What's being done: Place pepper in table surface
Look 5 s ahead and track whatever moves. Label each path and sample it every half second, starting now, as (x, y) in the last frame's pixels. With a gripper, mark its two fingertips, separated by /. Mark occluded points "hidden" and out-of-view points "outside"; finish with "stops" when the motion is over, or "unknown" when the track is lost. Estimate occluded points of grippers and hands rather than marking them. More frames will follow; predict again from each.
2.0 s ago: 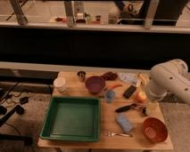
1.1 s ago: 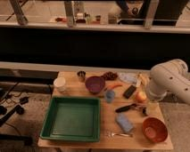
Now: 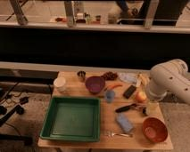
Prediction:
robot's right gripper: (149, 112)/(143, 90) (149, 112)/(143, 90) (148, 107)/(144, 85) (142, 102)/(137, 81) (138, 97)/(132, 78) (139, 98)/(133, 78) (134, 94)/(127, 75) (129, 92)/(122, 74) (129, 91)/(120, 75) (125, 89)/(116, 74) (125, 90)/(116, 74)

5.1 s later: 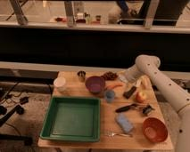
red chili pepper: (114, 86) (114, 86) (114, 86) (114, 86) (114, 86) (114, 86) (114, 86) (114, 86) (114, 86) (114, 85) (115, 81)
robot's right gripper: (125, 90)/(116, 74) (120, 89)/(111, 74) (120, 89)/(110, 75) (119, 89)/(110, 75) (119, 89)/(110, 76) (119, 90)/(110, 77) (118, 89)/(111, 80) (118, 90)/(111, 81) (116, 87)/(113, 84) (116, 84)/(115, 84) (118, 79)/(118, 78)

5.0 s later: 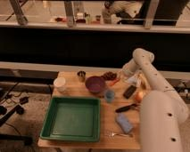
red chili pepper: (115, 81) (117, 75) (116, 76) (115, 77) (115, 78) (116, 82) (115, 85) stops
robot's right gripper: (118, 79)/(118, 78) (121, 73)/(120, 72) (121, 70)/(121, 69) (120, 72)/(120, 71) (118, 76)/(117, 75) (119, 79)/(119, 79) (118, 83)/(118, 82) (118, 84)/(117, 82) (120, 88)/(115, 79) (122, 90)/(114, 77) (122, 90)/(114, 77)

